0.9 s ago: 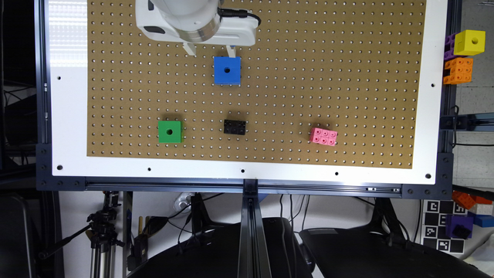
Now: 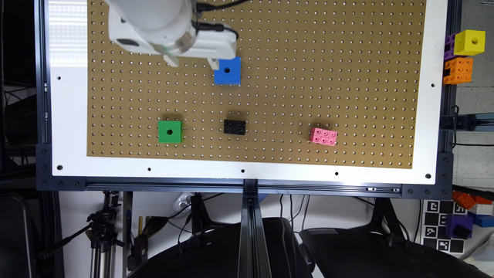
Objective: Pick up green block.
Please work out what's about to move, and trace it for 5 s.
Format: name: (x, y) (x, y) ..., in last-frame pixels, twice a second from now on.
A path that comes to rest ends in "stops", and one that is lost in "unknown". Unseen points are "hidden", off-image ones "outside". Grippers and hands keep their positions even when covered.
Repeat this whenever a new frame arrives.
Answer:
gripper: (194, 62) (177, 91) (166, 103) (158, 114) (161, 120) (163, 126) (167, 128) (171, 131) stops

